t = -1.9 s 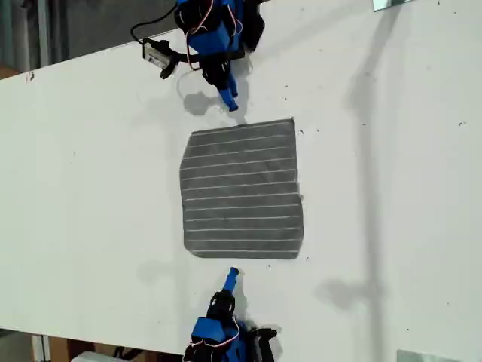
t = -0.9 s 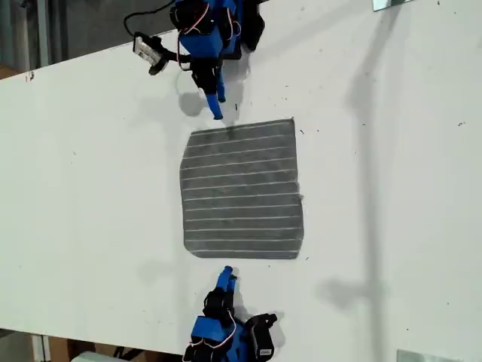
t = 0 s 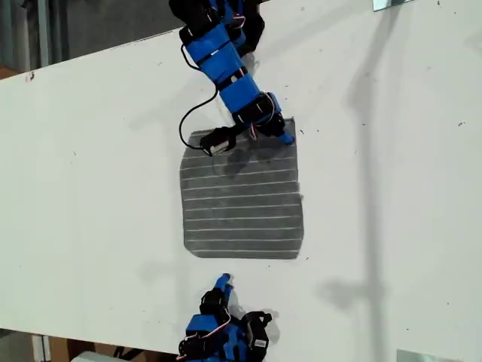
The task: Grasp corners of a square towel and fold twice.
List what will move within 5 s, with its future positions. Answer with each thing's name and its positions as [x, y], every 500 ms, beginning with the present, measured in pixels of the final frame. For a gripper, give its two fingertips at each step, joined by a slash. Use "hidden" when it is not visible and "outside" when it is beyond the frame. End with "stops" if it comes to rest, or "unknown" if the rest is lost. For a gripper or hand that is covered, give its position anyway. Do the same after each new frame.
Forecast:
gray striped towel: [242, 191] [245, 194] [246, 195] [246, 195] [247, 195] [250, 193] [248, 194] [233, 194] [222, 193] [216, 192] [214, 191]
robot's left gripper: [229, 285]/[229, 279] [238, 288]/[237, 283] [276, 265]/[281, 255] [292, 262]/[297, 252] [299, 253]/[301, 250] [307, 238]/[307, 237] [284, 216]/[284, 216] [251, 230]/[251, 230] [212, 250]/[212, 250] [193, 254]/[193, 254] [210, 254]/[210, 254]
robot's right gripper: [270, 107]/[282, 129] [290, 130]/[291, 131] [291, 130]/[291, 130] [292, 129]/[292, 129] [293, 130]/[294, 130] [293, 126]/[293, 127] [280, 157]/[281, 158] [244, 155]/[244, 155] [200, 140]/[200, 141] [182, 128]/[182, 128] [214, 124]/[214, 125]

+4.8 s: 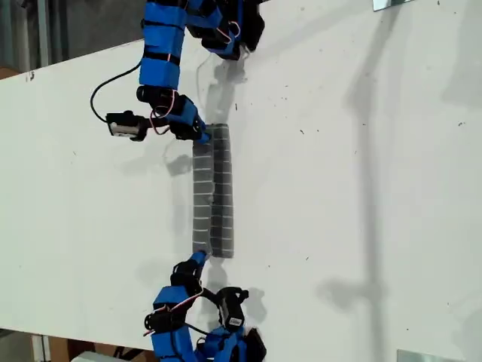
gray striped towel: [213, 191] [214, 191] [216, 191] [217, 192] [218, 192] [215, 186] [217, 164] [217, 149] [213, 163] [211, 176] [210, 183]
robot's left gripper: [201, 255]/[201, 255] [221, 252]/[221, 252] [223, 253]/[223, 253] [226, 257]/[225, 247] [219, 272]/[217, 261] [219, 283]/[215, 274] [220, 283]/[216, 274] [216, 281]/[212, 272] stops
robot's right gripper: [203, 126]/[203, 127] [215, 120]/[215, 121] [219, 122]/[220, 123] [223, 115]/[227, 136] [212, 110]/[216, 133] [209, 122]/[211, 131] [217, 95]/[217, 95] [219, 85]/[219, 85] [208, 122]/[208, 123] [194, 164]/[194, 165] [197, 186]/[198, 187]

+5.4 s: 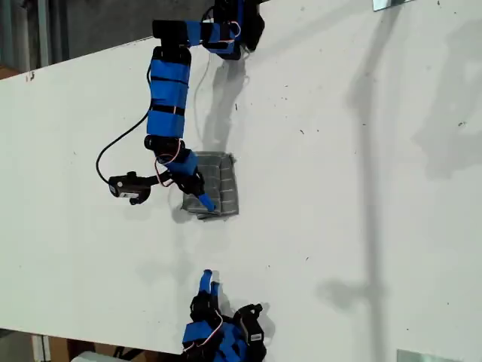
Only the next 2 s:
robot's left gripper: [215, 281]/[211, 273] [215, 281]/[212, 273] [222, 279]/[219, 272] [236, 278]/[233, 271] [240, 278]/[243, 273]
robot's right gripper: [196, 191]/[203, 208] [213, 157]/[219, 178] [243, 113]/[242, 130] [252, 89]/[250, 104] [242, 91]/[242, 105]

